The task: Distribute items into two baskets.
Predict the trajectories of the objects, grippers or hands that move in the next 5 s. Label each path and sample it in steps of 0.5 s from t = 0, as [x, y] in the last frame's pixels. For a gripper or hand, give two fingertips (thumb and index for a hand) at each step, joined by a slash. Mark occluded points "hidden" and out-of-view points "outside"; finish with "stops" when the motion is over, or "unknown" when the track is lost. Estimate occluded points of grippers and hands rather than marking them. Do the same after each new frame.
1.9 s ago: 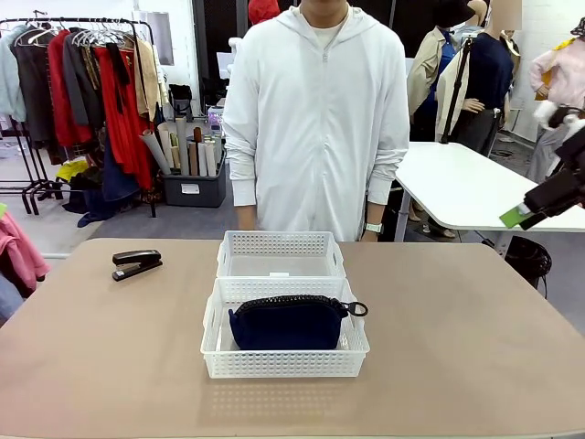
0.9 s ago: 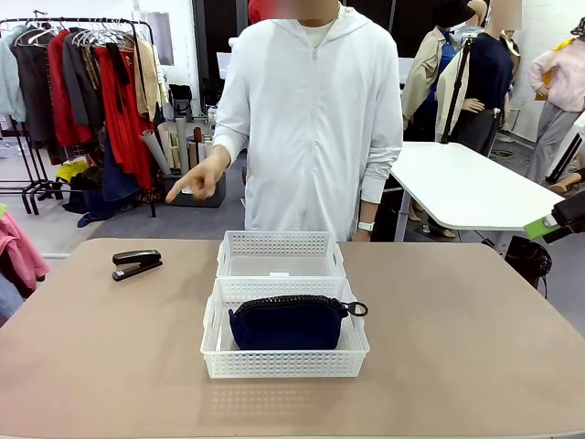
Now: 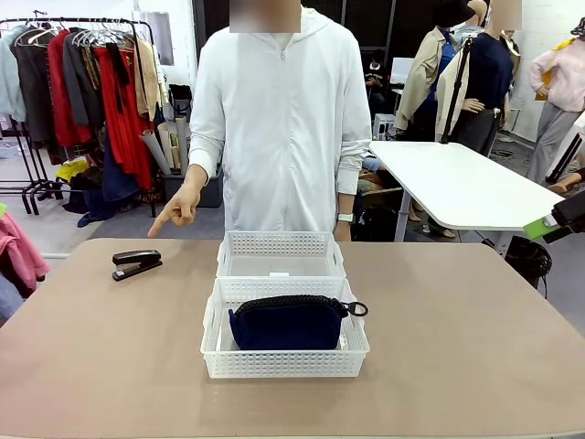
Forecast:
hand on the left: [187, 219]/[149, 236] [186, 219]/[149, 236] [188, 217]/[154, 235] [192, 216]/[156, 233] [196, 215]/[158, 230] [195, 216]/[158, 231] [195, 216]/[158, 231] [196, 215]/[160, 231] [197, 215]/[161, 231] [199, 215]/[166, 231] [202, 216]/[171, 231]
hand on the right: [333, 252]/[337, 264] [332, 253]/[336, 266] [335, 252]/[339, 265] [340, 253]/[344, 266] [346, 253]/[349, 266] [345, 255]/[349, 267] stops
robot's left gripper: [0, 214]/outside [0, 214]/outside [18, 202]/outside [67, 216]/[44, 219] [88, 222]/[68, 222] [110, 220]/[93, 215] [122, 222]/[109, 214] [127, 230]/[118, 219] [131, 241]/[124, 228] [135, 255]/[128, 243] [136, 268]/[131, 255]

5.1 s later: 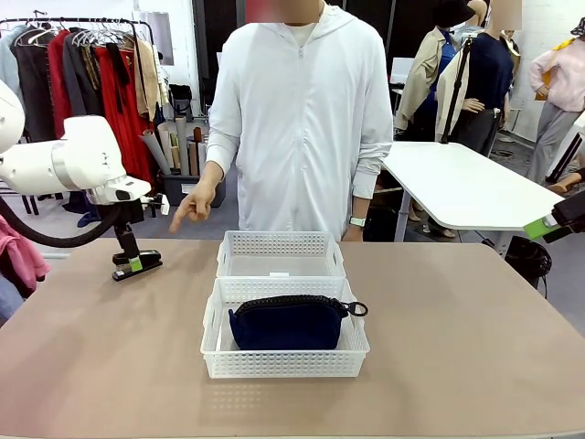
black stapler: [137, 264] [138, 265] [138, 264] [138, 261] [137, 258] [126, 245] [112, 229] [102, 220] [96, 215] [89, 210] [96, 206]
hand on the left: [202, 216]/[172, 231] [227, 240]/[212, 253] [241, 254]/[237, 266] [242, 255]/[237, 267] [242, 255]/[238, 267] [242, 255]/[237, 267] [241, 254]/[237, 266] [250, 241]/[245, 254] [265, 219]/[260, 234] [280, 196]/[274, 214] [284, 191]/[278, 211]
robot's left gripper: [137, 269]/[132, 256] [138, 274]/[133, 260] [137, 274]/[134, 266] [138, 274]/[136, 270] [137, 272]/[137, 272] [137, 271]/[137, 271] [126, 247]/[126, 247] [88, 225]/[88, 225] stops

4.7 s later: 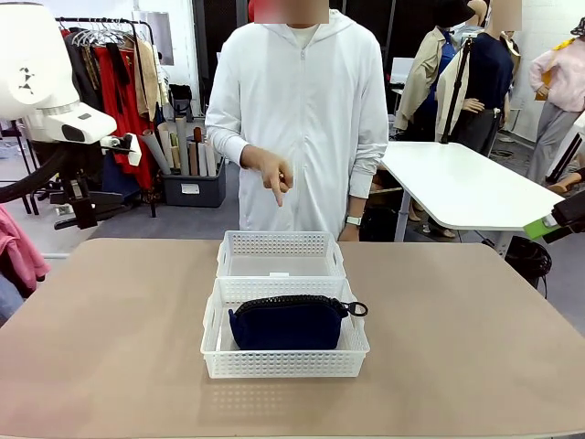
black stapler: [87, 208] [103, 205] [119, 202] [138, 199] [172, 200] [211, 211] [231, 223] [251, 234] [266, 242] [271, 247] [275, 252]
hand on the left: [286, 187]/[280, 206] [283, 193]/[277, 214] [280, 199]/[274, 222] [277, 203]/[272, 229] [280, 203]/[275, 229] [287, 206]/[282, 231] [291, 208]/[285, 232] [294, 211]/[289, 233] [278, 225]/[273, 242] [247, 248]/[242, 260] [244, 256]/[239, 267]
robot's left gripper: [88, 225]/[88, 225] [88, 225]/[88, 225] [92, 225]/[92, 225] [139, 213]/[139, 213] [171, 215]/[171, 215] [206, 224]/[206, 224] [233, 232]/[233, 232] [250, 243]/[250, 243] [263, 252]/[263, 252] [268, 257]/[268, 257] [272, 262]/[272, 262]

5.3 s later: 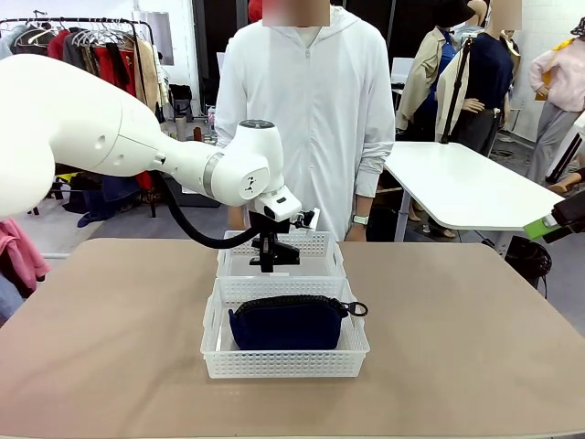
black stapler: [275, 254] [272, 259] [274, 263] [275, 275] stops
robot's left gripper: [273, 264]/[273, 264] [270, 269]/[270, 269] [272, 273]/[272, 272] [271, 278]/[273, 268] [270, 276]/[274, 256] [266, 261]/[271, 241] [267, 263]/[272, 243] [267, 263]/[272, 243] [268, 262]/[272, 242] [239, 224]/[234, 204] [196, 198]/[186, 181]

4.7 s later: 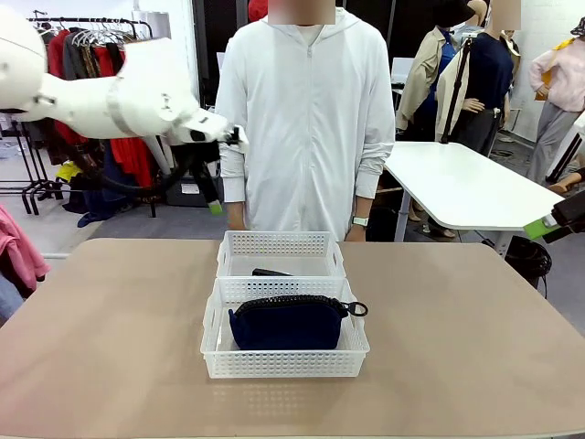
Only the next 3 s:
robot's left gripper: [221, 214]/[214, 195] [178, 196]/[169, 182] [144, 195]/[137, 188] [110, 213]/[98, 207] [79, 216]/[71, 212] stops

